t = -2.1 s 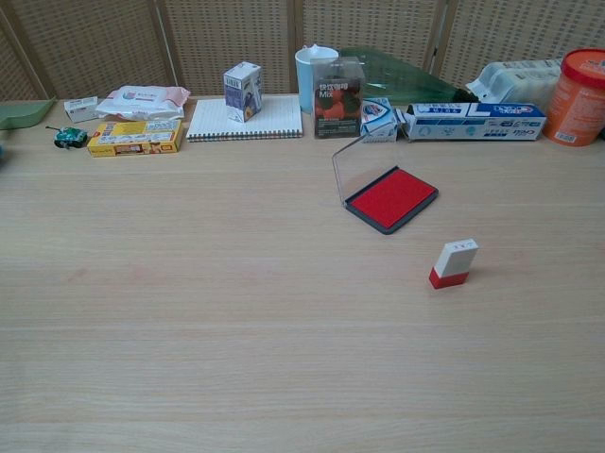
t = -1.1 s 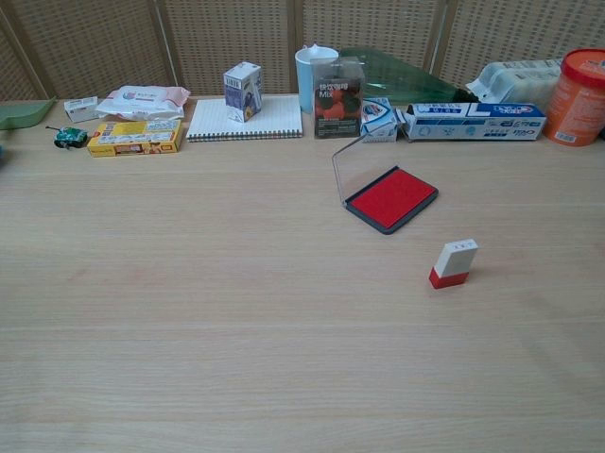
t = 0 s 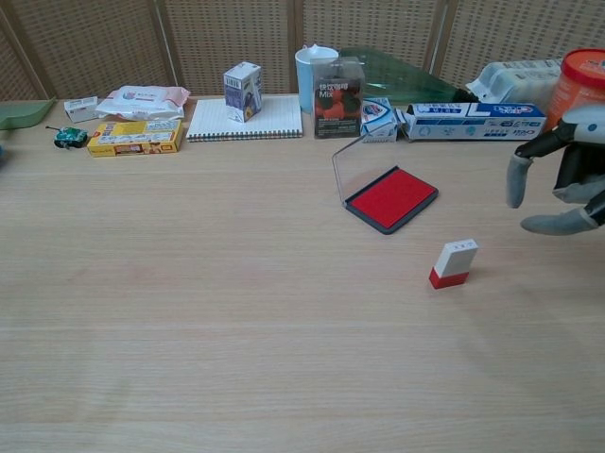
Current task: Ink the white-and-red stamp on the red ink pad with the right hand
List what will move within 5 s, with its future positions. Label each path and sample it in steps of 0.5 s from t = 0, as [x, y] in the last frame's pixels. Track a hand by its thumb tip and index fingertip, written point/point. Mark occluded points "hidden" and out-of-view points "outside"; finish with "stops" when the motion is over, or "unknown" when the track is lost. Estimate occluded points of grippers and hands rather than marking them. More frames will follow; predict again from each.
white-and-red stamp: [453, 264] [453, 264] [453, 264] [453, 264] [453, 264] [453, 264] [452, 265] [444, 251] [427, 223] [400, 185] [386, 189]
right robot hand: [524, 224]/[514, 205] [485, 235]/[483, 218] [455, 240]/[456, 222] [446, 256]/[449, 237] [447, 265]/[448, 245] [456, 266]/[453, 248] [459, 265]/[456, 248] [453, 251]/[448, 235] [438, 220]/[431, 205] [410, 181]/[403, 166] [395, 185]/[387, 170]

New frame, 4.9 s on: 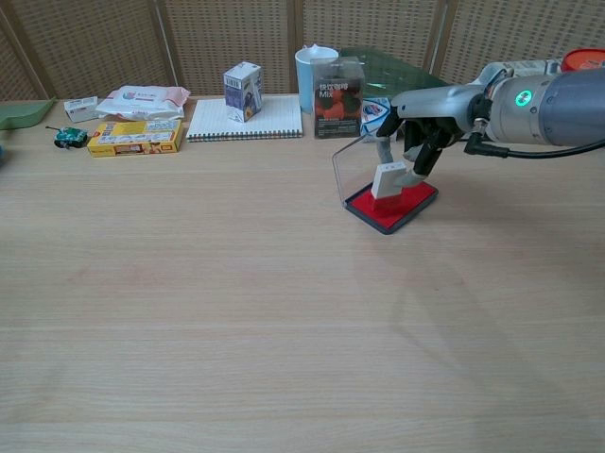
white-and-red stamp: [387, 187] [384, 194] [385, 193] [386, 190] [415, 167] [464, 210] [488, 241] [496, 250] [497, 251] stops
right robot hand: [396, 182]/[389, 168] [392, 191]/[385, 176] [392, 190]/[385, 175] [391, 189]/[385, 172] [422, 169]/[413, 151] [473, 211]/[465, 193] [497, 241]/[488, 223] [503, 250]/[496, 232] [505, 252]/[498, 233] [508, 253]/[499, 235] [511, 254]/[488, 233]

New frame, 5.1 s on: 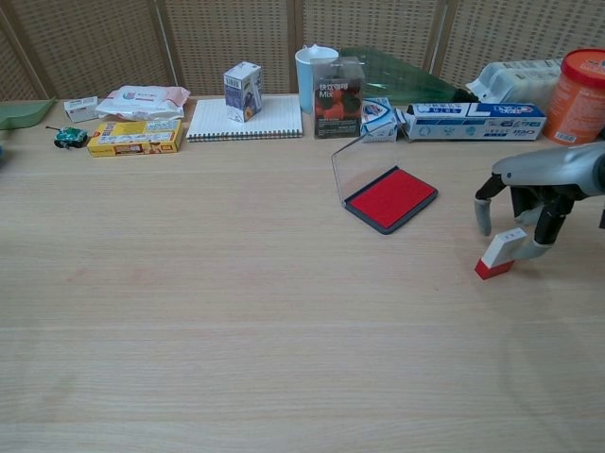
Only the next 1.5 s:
right robot hand: [511, 254]/[486, 233] [518, 246]/[483, 218] [516, 188]/[487, 158] outside

